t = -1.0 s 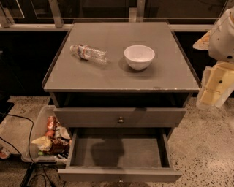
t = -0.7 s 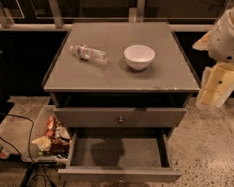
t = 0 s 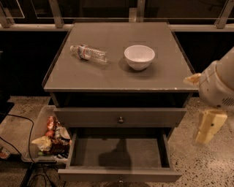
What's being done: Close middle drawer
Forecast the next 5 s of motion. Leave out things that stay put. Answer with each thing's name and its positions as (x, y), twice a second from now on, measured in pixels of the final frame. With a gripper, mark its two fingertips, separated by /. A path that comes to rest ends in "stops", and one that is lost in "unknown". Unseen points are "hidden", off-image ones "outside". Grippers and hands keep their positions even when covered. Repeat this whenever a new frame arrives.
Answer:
robot gripper: (184, 81)/(198, 143) (180, 111)/(190, 156) (178, 134)/(181, 148) (174, 139)/(176, 148) (165, 150)/(167, 156) (160, 160)/(160, 165) (158, 162)/(157, 168) (155, 162)/(155, 169) (149, 167)/(150, 173) (146, 176)/(147, 182) (144, 183)/(145, 186)

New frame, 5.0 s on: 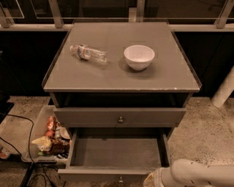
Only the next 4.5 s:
gray drawer with metal knob: (120, 156) (120, 156) (120, 156) (120, 153) (120, 150) (120, 147) (120, 145) (120, 142) (120, 140) (120, 140)
robot gripper: (144, 183)/(145, 186) (144, 183)/(145, 186) (143, 183)/(145, 186) (143, 177)/(145, 186) (143, 170)/(145, 186) (144, 164)/(145, 181) (145, 156)/(146, 165) (145, 151)/(146, 154) (145, 149)/(146, 152) (145, 149)/(146, 152)

